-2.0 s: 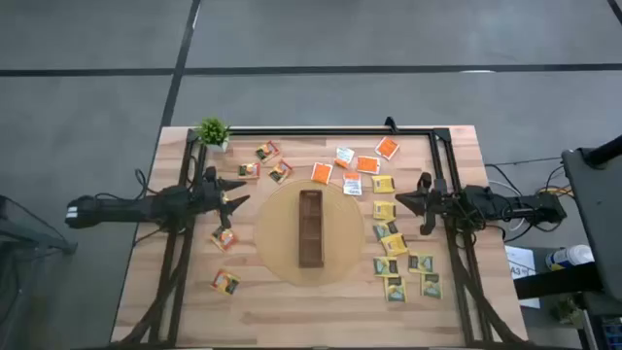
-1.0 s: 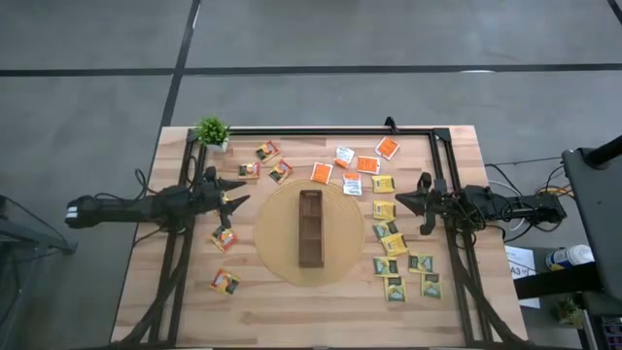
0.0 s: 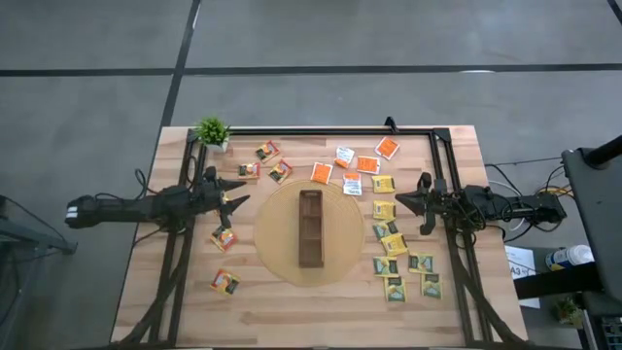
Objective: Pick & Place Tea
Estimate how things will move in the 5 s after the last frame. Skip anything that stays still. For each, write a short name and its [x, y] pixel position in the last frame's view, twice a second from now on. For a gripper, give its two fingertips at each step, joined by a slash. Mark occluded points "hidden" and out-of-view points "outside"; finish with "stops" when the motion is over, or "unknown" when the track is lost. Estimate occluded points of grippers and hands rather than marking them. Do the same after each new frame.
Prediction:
robot's right gripper: [395, 197]/[395, 197] [395, 197]/[395, 197] [395, 197]/[395, 197] [395, 197]/[395, 197] [395, 197]/[395, 197] [394, 208]/[394, 208] [395, 206]/[395, 206] [481, 169]/[481, 169] [419, 162]/[419, 162] [396, 141]/[396, 141] [388, 136]/[388, 136]

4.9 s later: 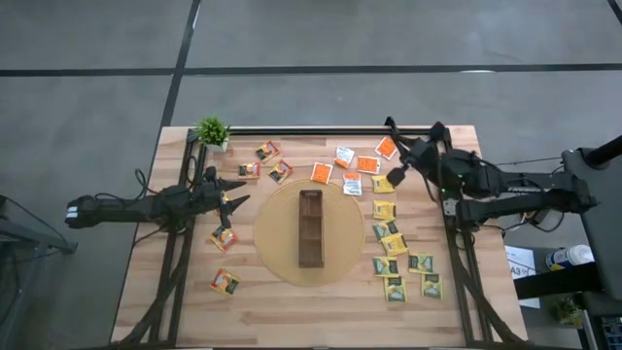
robot's right gripper: [389, 135]/[389, 135] [379, 159]/[379, 159] [373, 162]/[373, 162] [369, 173]/[373, 163] [359, 187]/[361, 174] [345, 195]/[346, 183] [344, 195]/[345, 183] [346, 195]/[347, 184] [347, 189]/[347, 189] [346, 185]/[346, 185] [347, 178]/[347, 178]

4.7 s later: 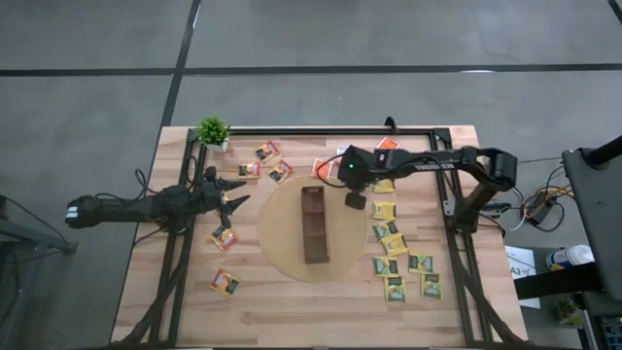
white and orange tea bag: hidden hidden hidden [333, 222] [328, 231] [322, 240] [319, 242] [317, 241] [318, 242] [322, 248] [322, 248]
robot's right gripper: [345, 184]/[345, 184] [347, 183]/[347, 183] [343, 211]/[343, 211] [341, 228]/[341, 228] [331, 236]/[331, 236] [325, 245]/[325, 245] [319, 244]/[319, 244] [318, 244]/[318, 244] [318, 243]/[318, 243] [319, 245]/[318, 241] [335, 240]/[330, 234]

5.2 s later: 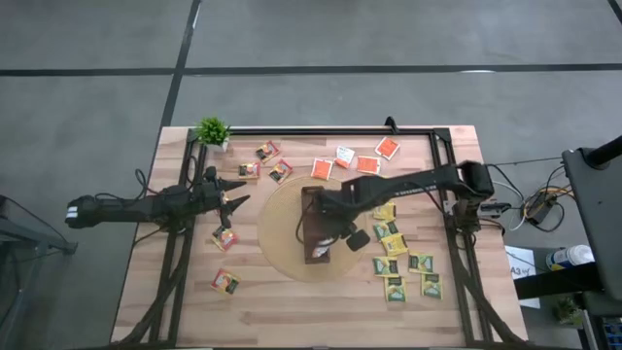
robot's right gripper: [333, 235]/[329, 229] [331, 248]/[327, 243] [332, 248]/[329, 244] [328, 247]/[328, 246] [324, 244]/[324, 244] [326, 238]/[326, 238] [332, 252]/[329, 248] [333, 252]/[327, 244] [331, 252]/[326, 245] [329, 246]/[327, 242] [324, 243]/[324, 243]

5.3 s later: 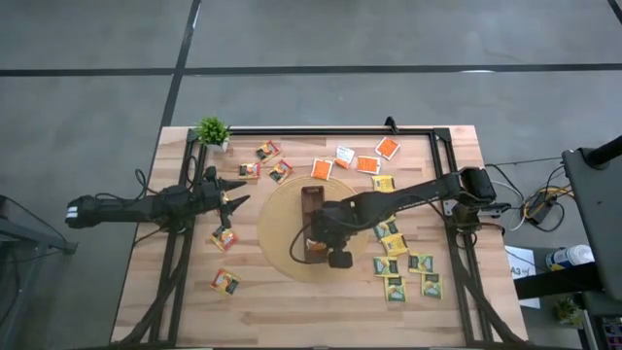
robot's right gripper: [325, 244]/[325, 244] [325, 249]/[325, 249] [327, 248]/[327, 248] [327, 250]/[327, 250] [328, 254]/[326, 247] [332, 250]/[328, 238] [341, 211]/[340, 200] [348, 175]/[349, 165] [351, 155]/[354, 147] [344, 148]/[347, 141] [341, 152]/[341, 146]

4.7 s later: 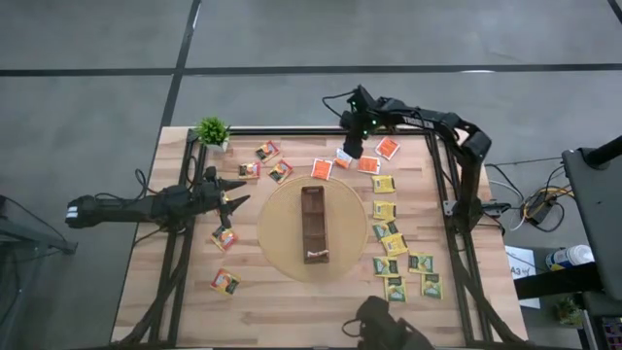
robot's right gripper: [343, 147]/[345, 141] [340, 150]/[341, 144] [338, 147]/[339, 141] [338, 147]/[339, 142] [340, 151]/[341, 146] [340, 150]/[341, 149] [343, 152]/[343, 152] [338, 156]/[338, 156] [338, 175]/[338, 175] [333, 198]/[333, 198] [330, 214]/[330, 214]

